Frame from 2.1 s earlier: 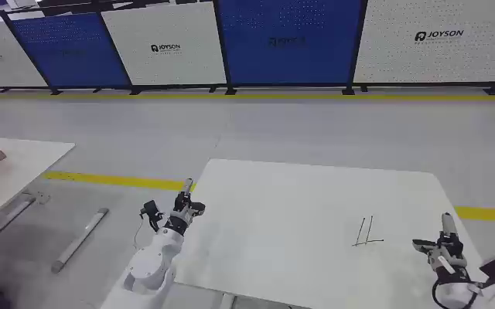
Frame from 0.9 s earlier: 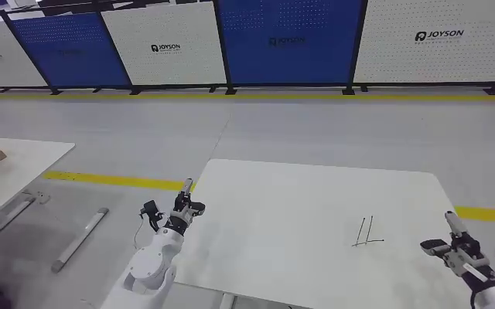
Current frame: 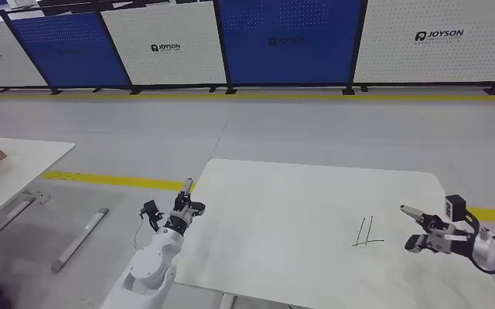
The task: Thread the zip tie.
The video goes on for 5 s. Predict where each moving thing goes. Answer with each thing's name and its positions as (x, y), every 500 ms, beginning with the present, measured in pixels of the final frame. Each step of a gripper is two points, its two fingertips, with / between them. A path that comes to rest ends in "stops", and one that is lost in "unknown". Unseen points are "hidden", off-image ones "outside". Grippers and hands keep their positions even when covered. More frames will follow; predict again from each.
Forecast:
robot's right gripper: (402, 206)/(405, 243) (398, 205)/(401, 242) (395, 211)/(393, 245) (387, 219)/(385, 250) (393, 220)/(393, 244) (393, 219)/(392, 243) (392, 217)/(391, 236) (382, 216)/(389, 237) (378, 221)/(387, 241) (378, 229)/(384, 242) (377, 233)/(381, 243)

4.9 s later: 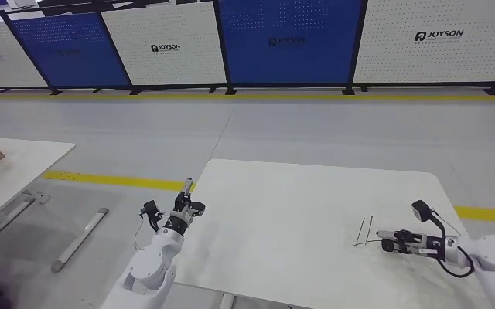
black zip tie: (367, 242) (367, 242) (371, 236) (376, 226) (377, 222) (355, 215) (350, 213) (344, 217) (336, 222) (331, 225) (328, 225)
robot's left gripper: (199, 202)/(189, 176) (199, 202)/(189, 176) (199, 202)/(189, 176) (199, 202)/(189, 176) (199, 202)/(189, 176) (199, 202)/(189, 176) (203, 204)/(196, 178) (237, 235)/(238, 206) (247, 229)/(244, 204) (265, 228)/(264, 207) (291, 234)/(295, 225)
robot's right gripper: (376, 232)/(382, 243) (377, 235)/(380, 241) (380, 238)/(380, 238) (397, 223)/(397, 223) (394, 222)/(394, 222) (364, 213)/(364, 213) (364, 212)/(364, 213) (364, 212)/(364, 213) (351, 221)/(351, 221) (345, 223)/(345, 223) (335, 226)/(334, 226)

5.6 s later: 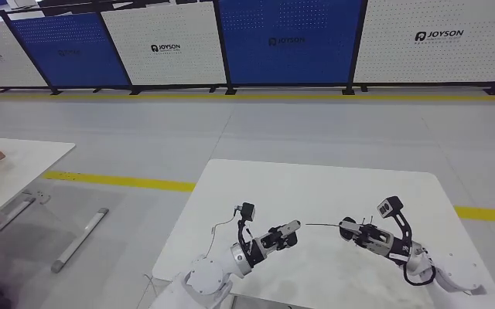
black zip tie: (324, 225) (318, 226) (318, 226) (313, 226) stops
robot's left gripper: (294, 230)/(298, 222) (312, 237)/(320, 233) (308, 227)/(317, 217) (309, 226)/(319, 211) (309, 226)/(318, 210) (309, 226)/(317, 208) (311, 230)/(318, 209) (313, 223)/(319, 210) (318, 218)/(318, 217) (316, 225)/(321, 213) (319, 218)/(319, 217)
robot's right gripper: (338, 223)/(338, 223) (331, 224)/(331, 224) (331, 224)/(331, 224) (327, 225)/(327, 225) stops

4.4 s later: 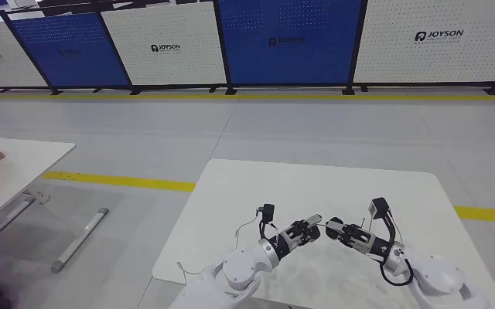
black zip tie: (311, 224) (311, 224) (311, 224) (311, 224) (311, 224) (312, 224) (301, 222) (290, 222) (281, 225) (277, 223) (267, 205)
robot's left gripper: (317, 224)/(321, 214) (319, 219)/(320, 216) (320, 218)/(320, 218) (318, 224)/(323, 216) (320, 221)/(322, 218) (321, 219)/(321, 219) (308, 216)/(308, 216) (302, 214)/(302, 214) (288, 227)/(289, 227) (286, 216)/(286, 216) (273, 197)/(272, 197)
robot's right gripper: (325, 223)/(325, 223) (325, 223)/(325, 223) (325, 223)/(325, 223) (325, 223)/(325, 223) (325, 223)/(325, 223) (323, 223)/(323, 224) (352, 216)/(344, 234) stops

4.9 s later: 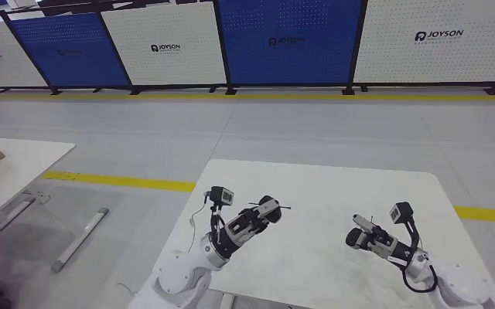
black zip tie: (270, 205) (258, 202) (260, 198) (275, 216) (258, 194) (274, 215) (282, 230) (284, 225) (286, 221) (287, 217) (288, 216)
robot's left gripper: (278, 199)/(278, 199) (267, 195)/(267, 195) (268, 191)/(268, 191) (286, 211)/(286, 211) (266, 187)/(266, 187) (286, 213)/(286, 213) (293, 230)/(293, 230) (293, 222)/(293, 222) (297, 216)/(297, 216) (298, 212)/(298, 212) (298, 212)/(298, 212)
robot's right gripper: (354, 216)/(346, 235) (354, 216)/(346, 235) (354, 216)/(346, 235) (354, 216)/(346, 235) (354, 216)/(346, 235) (354, 216)/(346, 235) (354, 216)/(346, 235) (354, 216)/(346, 235) (354, 216)/(346, 235) (354, 216)/(346, 235) (365, 207)/(365, 221)

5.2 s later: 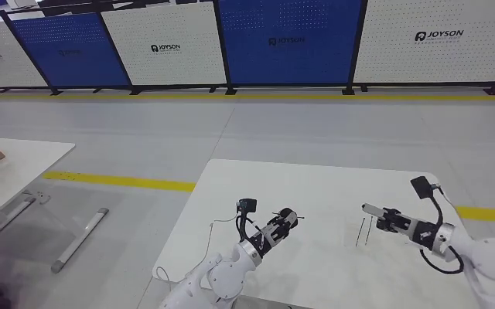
robot's right gripper: (362, 207)/(376, 218) (359, 208)/(378, 219) (356, 210)/(393, 211) (356, 206)/(396, 207) (343, 214)/(385, 216) (342, 215)/(384, 216) (345, 231)/(383, 220) (344, 232)/(381, 221) (349, 238)/(385, 229) (348, 234)/(384, 231) (347, 230)/(385, 230)

